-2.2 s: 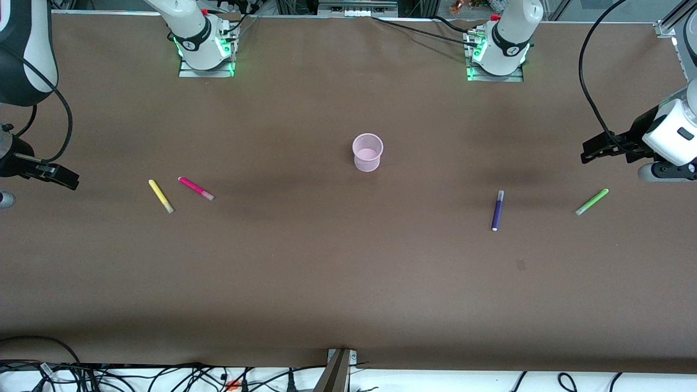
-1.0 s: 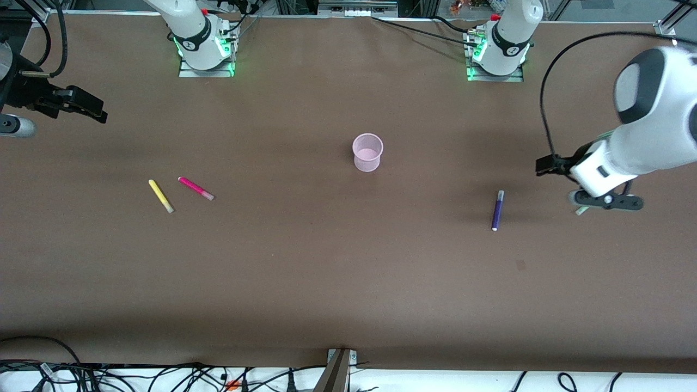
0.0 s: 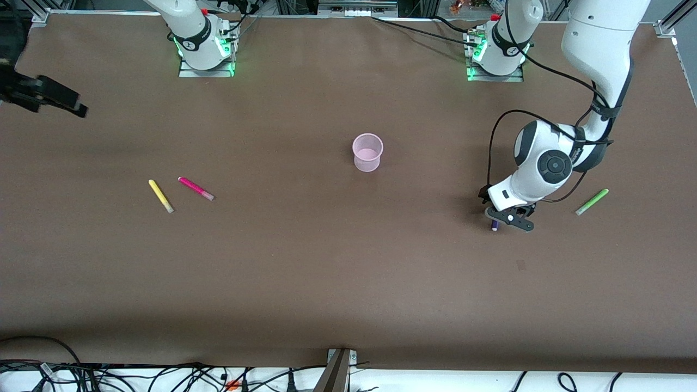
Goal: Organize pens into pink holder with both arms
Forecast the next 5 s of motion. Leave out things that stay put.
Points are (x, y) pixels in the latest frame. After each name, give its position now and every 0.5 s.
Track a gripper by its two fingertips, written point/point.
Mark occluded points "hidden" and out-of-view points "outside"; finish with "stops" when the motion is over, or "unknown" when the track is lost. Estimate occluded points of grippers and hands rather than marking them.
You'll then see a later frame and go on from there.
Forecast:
purple pen: (498, 210) (498, 211) (499, 211) (471, 209) (428, 194) (396, 183) (356, 152) (356, 148) (358, 150) (359, 146) (360, 145)
robot's left gripper: (484, 201)/(511, 212) (490, 205)/(509, 214) (499, 212)/(504, 214) (469, 206)/(473, 210) (425, 190)/(429, 194) (391, 182)/(395, 187) (350, 146)/(352, 151) (355, 144)/(357, 149) (356, 150)/(358, 156) (352, 143)/(353, 148) (359, 145)/(360, 150)
robot's right gripper: (42, 109)/(85, 114) (135, 158)/(171, 146) (180, 165)/(206, 143) (178, 162)/(204, 140) (177, 162)/(203, 140) (171, 164)/(196, 141) (160, 168)/(183, 143) (173, 188)/(192, 164) (182, 197)/(197, 174) (188, 194)/(199, 176) (193, 191)/(198, 182)

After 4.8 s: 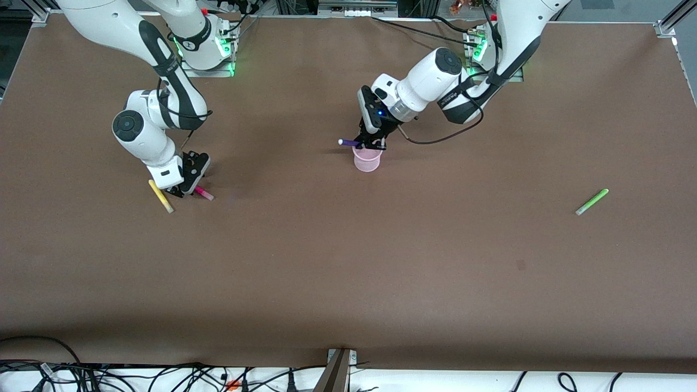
pink pen: (196, 188) (200, 188) (202, 186) (220, 169) (243, 148) (277, 121) (318, 102) (339, 119) (352, 131) (352, 133) (355, 137)
robot's left gripper: (356, 143)/(357, 148) (358, 145)/(359, 150) (357, 142)/(359, 147) (358, 143)/(360, 149) (361, 137)/(369, 161) (381, 155)/(396, 181) (450, 187)/(477, 206) (514, 181)/(546, 194) (565, 146)/(603, 158) (577, 126)/(618, 130) (575, 128)/(617, 130)
robot's right gripper: (189, 194)/(200, 177) (196, 191)/(198, 187) (204, 187)/(206, 182) (216, 169)/(219, 163) (235, 158)/(238, 153) (272, 126)/(275, 121) (323, 97)/(324, 93) (353, 129)/(354, 125) (352, 136)/(353, 132) stops

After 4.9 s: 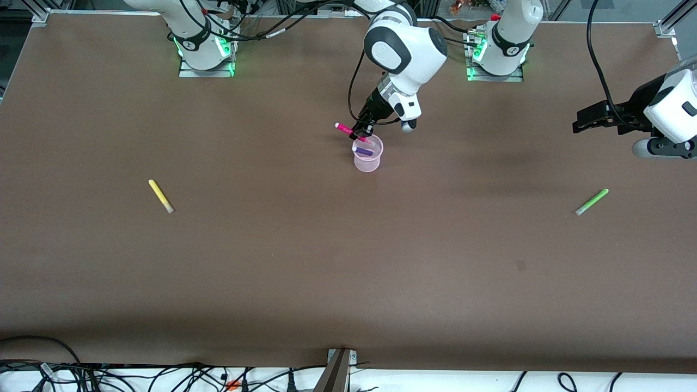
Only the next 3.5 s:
pink pen: (353, 133) (362, 146) stops
robot's left gripper: (575, 128)/(616, 130) (577, 130)/(619, 131) (606, 134)/(644, 132) (585, 134)/(628, 134) stops
robot's right gripper: (352, 138)/(353, 134) (352, 143)/(355, 128) (329, 131)/(341, 110) (168, 142)/(204, 115) (75, 153)/(116, 135) (52, 127)/(90, 118) (60, 124)/(104, 123) (58, 143)/(104, 142)

